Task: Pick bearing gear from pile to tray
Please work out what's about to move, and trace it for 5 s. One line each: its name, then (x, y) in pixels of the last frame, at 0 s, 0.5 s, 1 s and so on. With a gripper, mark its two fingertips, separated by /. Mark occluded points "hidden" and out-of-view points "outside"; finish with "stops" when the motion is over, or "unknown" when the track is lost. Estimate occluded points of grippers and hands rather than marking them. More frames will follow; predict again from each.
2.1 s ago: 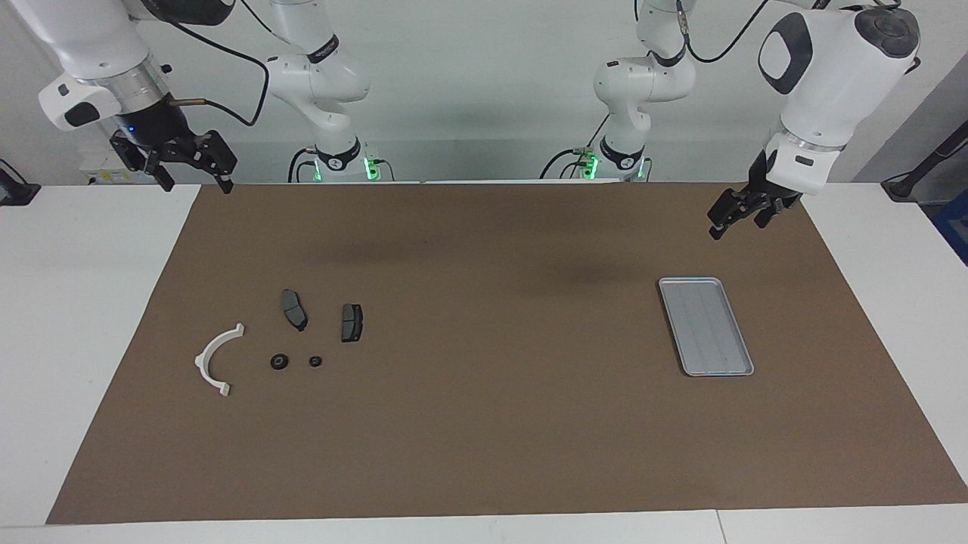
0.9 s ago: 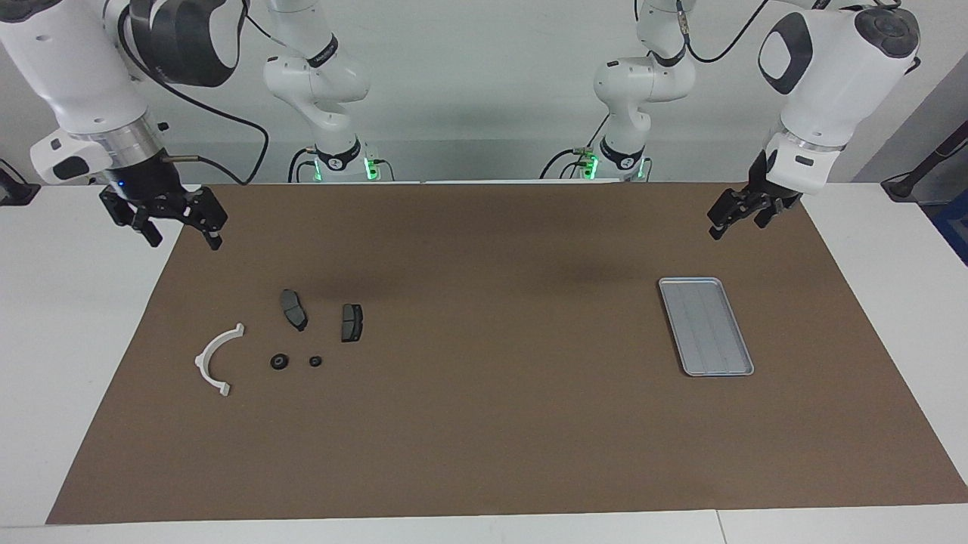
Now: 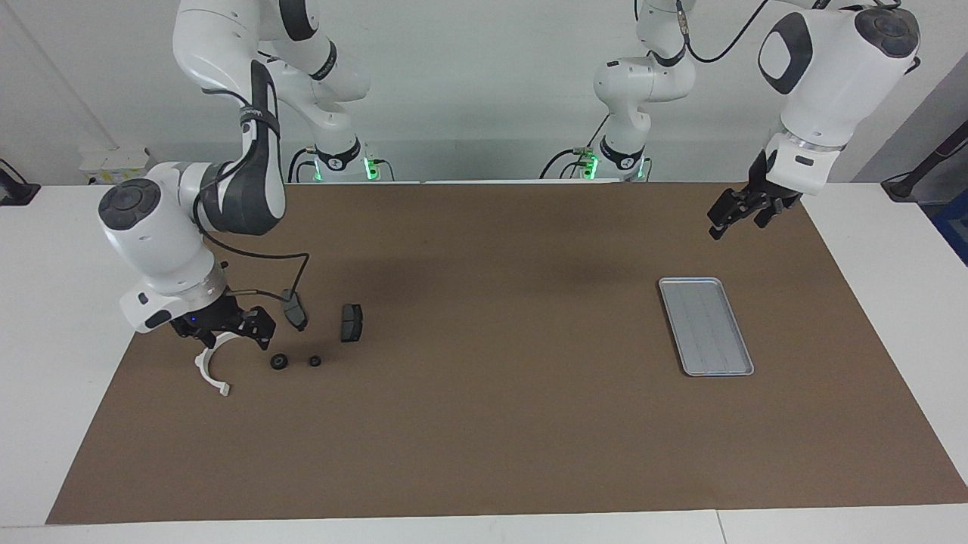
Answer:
robot's right gripper: (214, 344)/(264, 346) (233, 362)/(279, 363) (247, 366)/(289, 367) (261, 357)/(302, 357) (257, 353)/(298, 353) (253, 351)/(293, 352) (249, 355)/(289, 356) (251, 357)/(290, 358) (256, 357)/(290, 358) (266, 358)/(283, 358) (267, 358)/(282, 358)

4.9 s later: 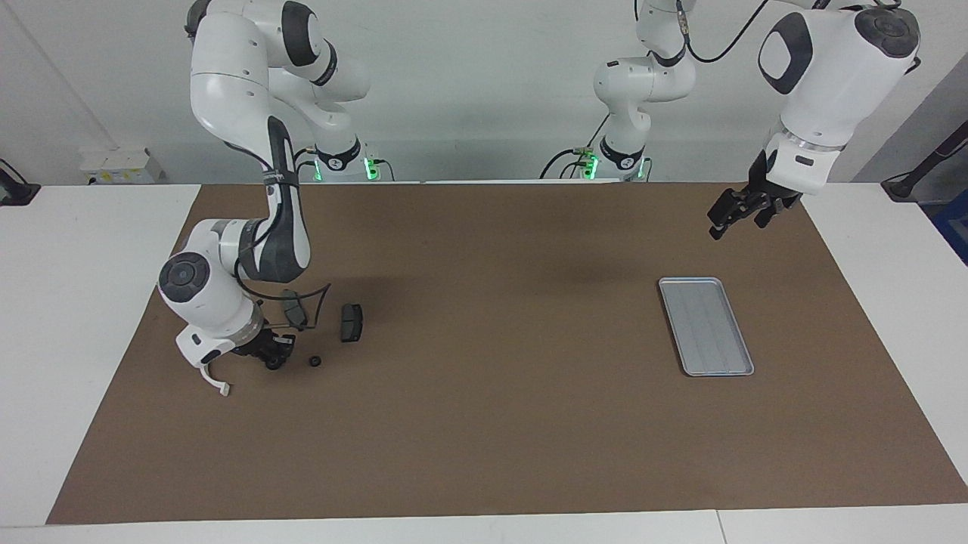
larger black bearing gear: (274, 363) (272, 363) (276, 361) (372, 329) (476, 301) (493, 314) (495, 323) (495, 315) stops
robot's right gripper: (267, 358)/(282, 358) (264, 359)/(280, 359) (278, 350)/(295, 350) (382, 323)/(401, 321) (474, 296)/(491, 293) (486, 318)/(502, 315) (488, 323)/(503, 320) (488, 314)/(502, 311) (483, 315)/(506, 310) (474, 313)/(516, 308) (356, 304)/(407, 302)

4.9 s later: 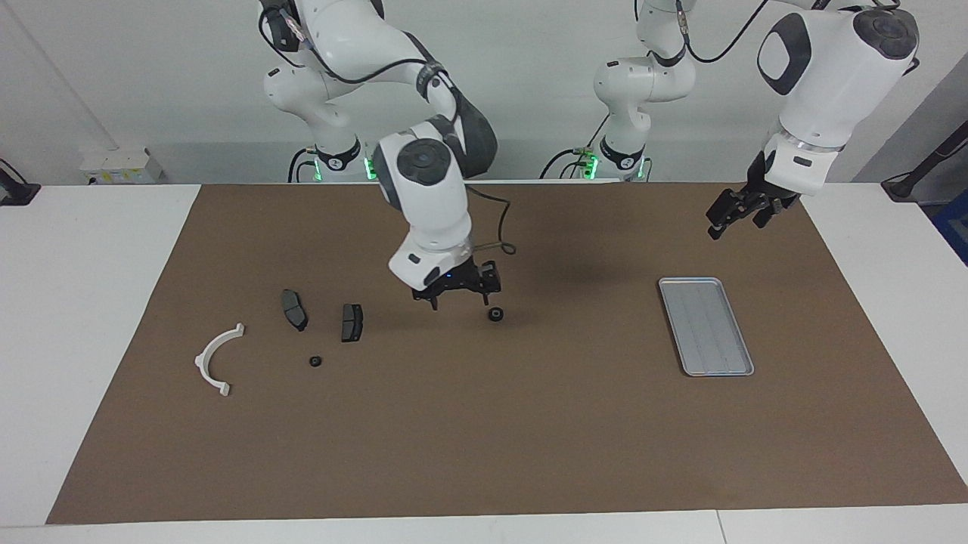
robot's left gripper: (717, 234)/(758, 223) (714, 233)/(755, 222) (706, 236)/(742, 220) (619, 277)/(652, 256) (527, 323)/(559, 301) (501, 331)/(533, 310) (491, 328)/(519, 309) (488, 328)/(517, 310) (484, 324)/(510, 308) (484, 324)/(509, 309) (489, 320)/(501, 312)
robot's right gripper: (371, 303)/(422, 300) (249, 324)/(303, 325) (258, 339)/(309, 340) (264, 350)/(312, 351) (277, 366)/(323, 367) (285, 375)/(329, 376) (297, 369)/(338, 369) (300, 364)/(340, 364) (302, 359)/(337, 358) (310, 358)/(329, 358) (314, 358)/(325, 358)

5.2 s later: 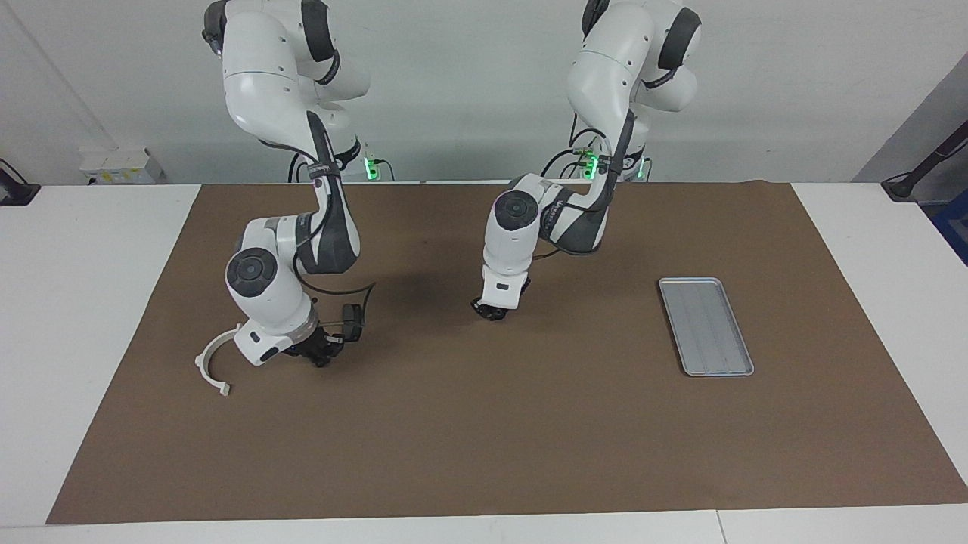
larger black bearing gear: (495, 314) (537, 316) (657, 315) (712, 315) (716, 309) (709, 308) (702, 308) stops
smaller black bearing gear: (321, 361) (342, 352) (407, 331) (502, 293) (521, 306) (512, 309) (506, 307) stops
robot's left gripper: (490, 319)/(502, 312) (528, 320)/(539, 311) (654, 316)/(666, 308) (709, 320)/(721, 315) (712, 312)/(724, 307) (706, 313)/(717, 308) (700, 312)/(712, 307) (698, 311)/(710, 306) (695, 311)/(708, 305) (698, 310)/(721, 300) (657, 317)/(678, 303)
robot's right gripper: (315, 359)/(326, 359) (335, 350)/(347, 350) (398, 336)/(410, 335) (498, 290)/(509, 288) (515, 309)/(525, 307) (506, 310)/(515, 308) (501, 307)/(511, 305) (497, 305)/(507, 304) (491, 305)/(513, 302) (484, 310)/(510, 306) (395, 312)/(436, 310)

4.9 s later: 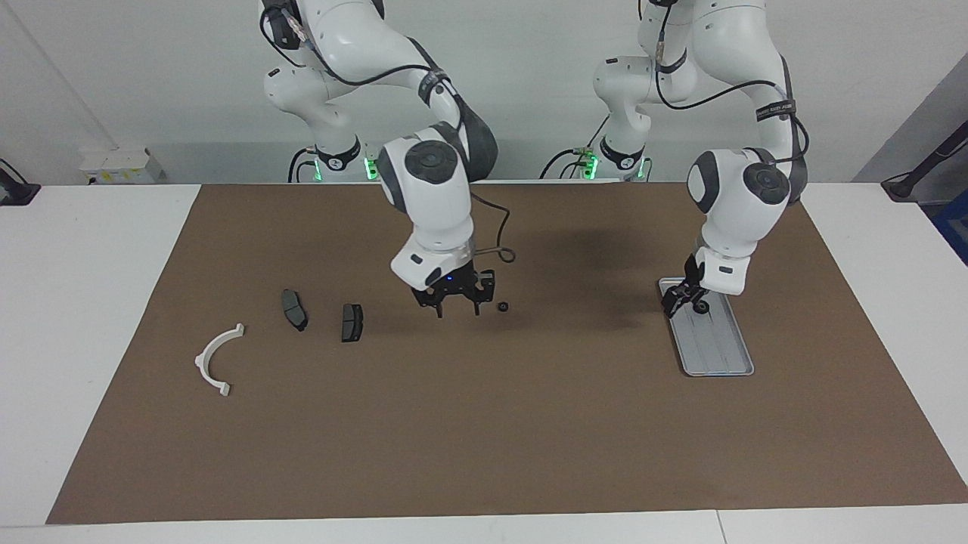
smaller black bearing gear: (502, 307) (502, 307) (502, 307) (502, 307) (502, 307) (502, 307) (501, 307) (522, 308) (622, 314) (669, 316) (710, 329)
robot's left gripper: (661, 316)/(683, 302) (572, 326)/(592, 310) (503, 332)/(525, 316) (499, 328)/(522, 313) (496, 319)/(515, 307) (492, 317)/(512, 304) (497, 312)/(505, 308) (529, 315)/(536, 309) (622, 318)/(630, 312) (681, 321)/(689, 316) (710, 333)/(718, 328)
robot's right gripper: (412, 314)/(449, 312) (242, 295)/(295, 299) (181, 263)/(235, 269) (188, 225)/(240, 231) (187, 210)/(241, 215) (187, 193)/(241, 198) stops

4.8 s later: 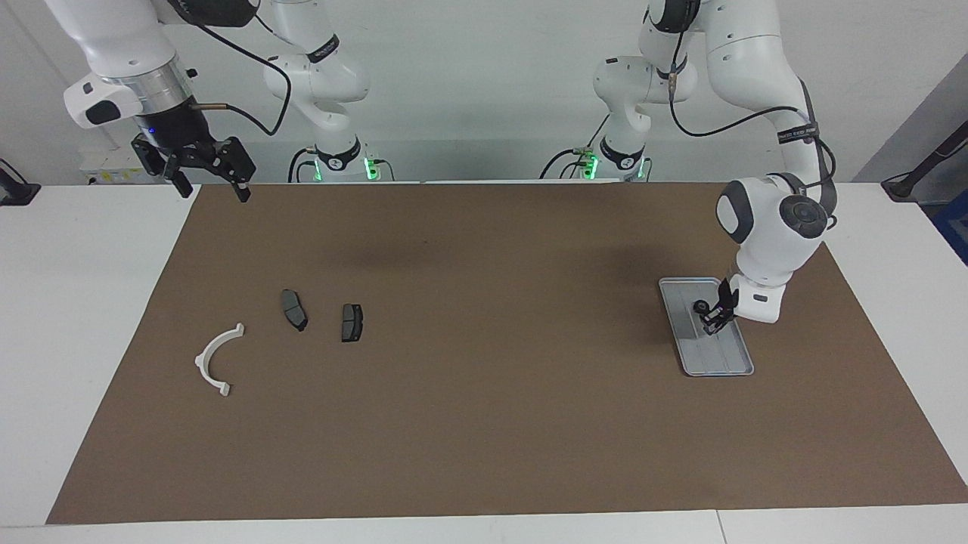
robot's left gripper: (710, 331)/(718, 326) (710, 335)/(718, 330) (706, 337)/(716, 331) (700, 334)/(730, 318) (718, 295)/(751, 278) (739, 240)/(774, 222) (742, 212)/(777, 197) (746, 228)/(782, 214) (741, 239)/(779, 225) stops

